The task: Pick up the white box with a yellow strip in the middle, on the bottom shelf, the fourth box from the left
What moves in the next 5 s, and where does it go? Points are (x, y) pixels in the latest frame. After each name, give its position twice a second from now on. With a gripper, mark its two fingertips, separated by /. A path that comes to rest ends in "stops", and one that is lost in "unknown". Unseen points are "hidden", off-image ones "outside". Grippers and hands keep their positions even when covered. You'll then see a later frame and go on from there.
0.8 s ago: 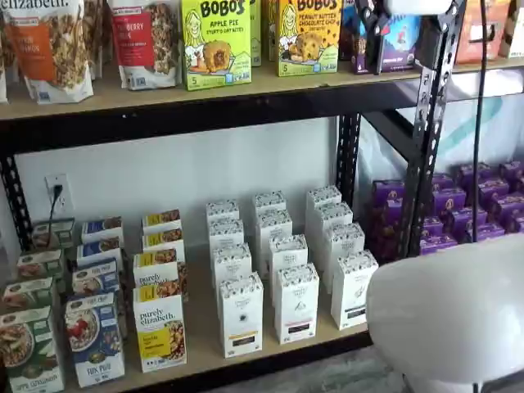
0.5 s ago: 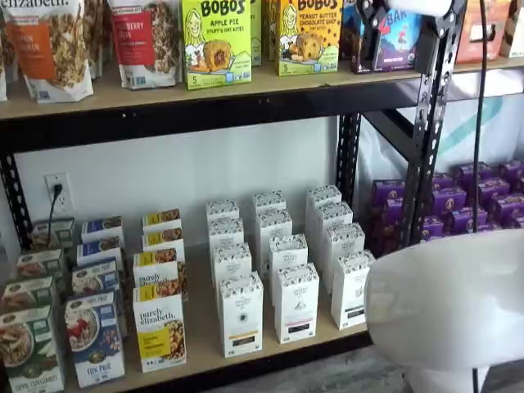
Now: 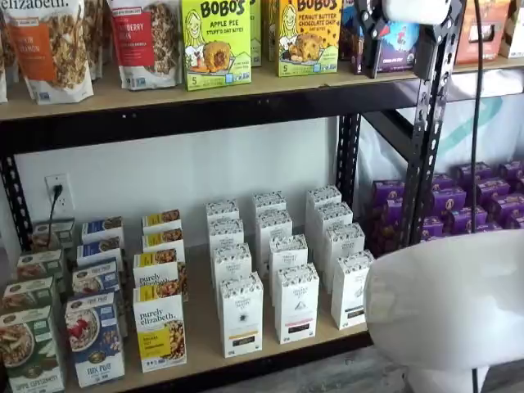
gripper: (372, 70)/(420, 73) (366, 87)/(413, 87) (346, 125)/(391, 121) (318, 160)/(362, 153) (298, 186)/(341, 179) (284, 202)/(325, 195) (274, 217)/(313, 210) (263, 239)/(301, 232) (250, 252)/(286, 245) (240, 259)/(275, 252) (239, 264)/(273, 256)

